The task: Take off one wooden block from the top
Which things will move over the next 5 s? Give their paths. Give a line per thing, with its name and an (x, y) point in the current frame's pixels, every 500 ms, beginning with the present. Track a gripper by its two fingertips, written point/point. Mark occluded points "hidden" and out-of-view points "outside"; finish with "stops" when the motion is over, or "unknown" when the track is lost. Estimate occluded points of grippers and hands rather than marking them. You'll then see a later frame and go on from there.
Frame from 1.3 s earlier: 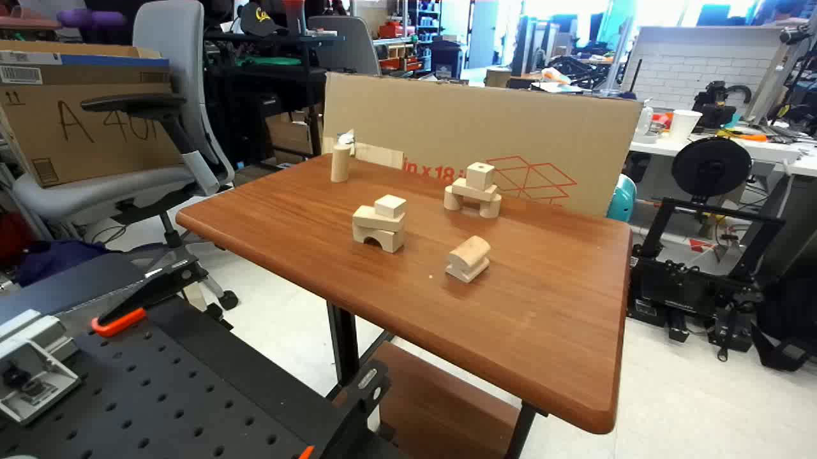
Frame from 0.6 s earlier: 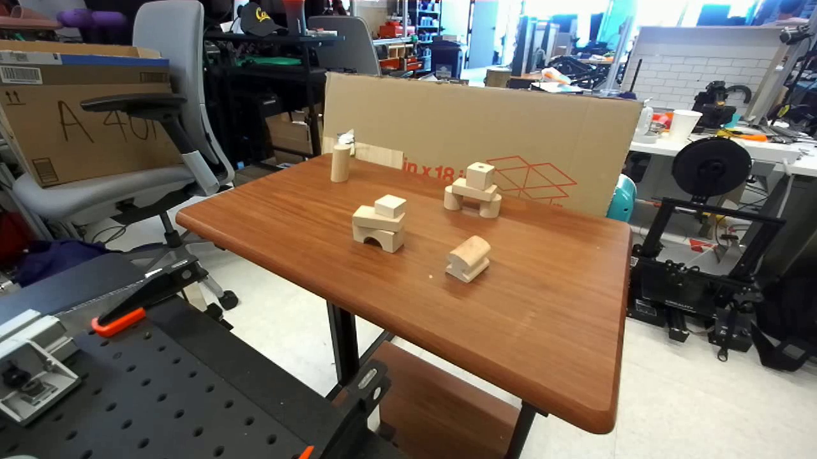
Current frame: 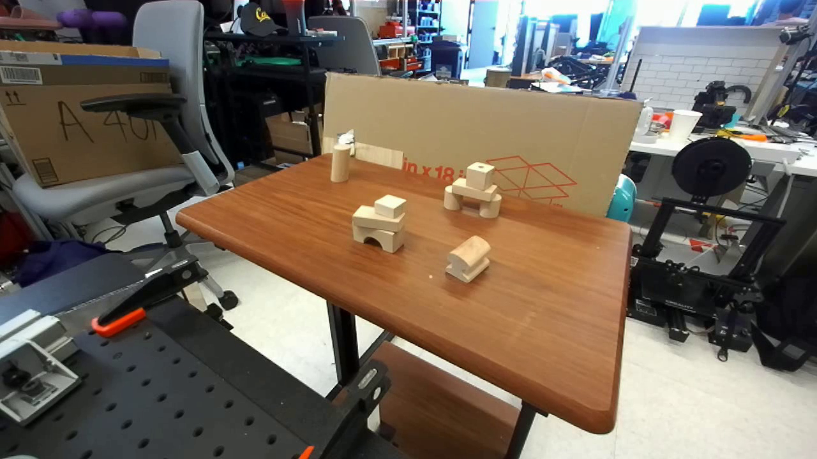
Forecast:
small square wooden block: (391, 207) (391, 207) (391, 207) (391, 207) (391, 207) (391, 207) (391, 207) (394, 207) (396, 205) (407, 189) (432, 178)
gripper: outside outside (433, 57)/(357, 62) (426, 115)/(357, 111) (421, 163)/(355, 155) (414, 182)/(350, 173) (423, 203)/(360, 195) (417, 215)/(375, 208) (410, 211)/(387, 208) (415, 191)/(392, 189) (446, 181)/(422, 180)

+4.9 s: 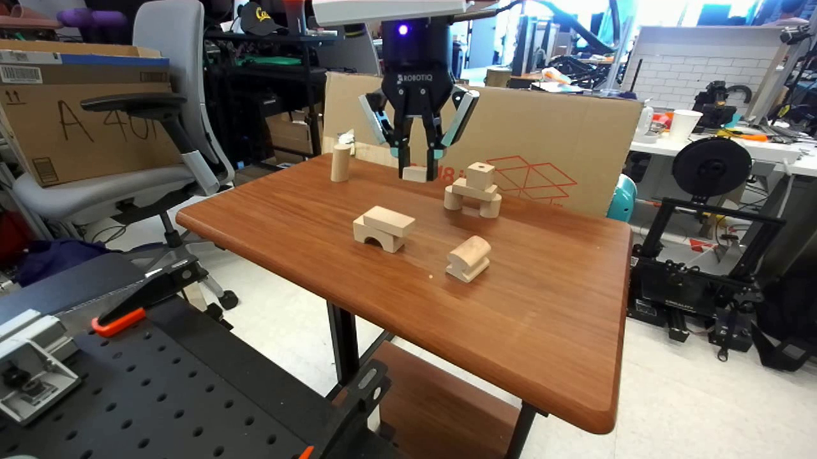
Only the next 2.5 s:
small square wooden block: (416, 173) (472, 190) (490, 209) (528, 228) (539, 251) (538, 252)
gripper: (431, 180)/(407, 178) (487, 196)/(463, 195) (504, 215)/(479, 214) (541, 234)/(514, 234) (554, 254)/(522, 255) (562, 223)/(490, 224)

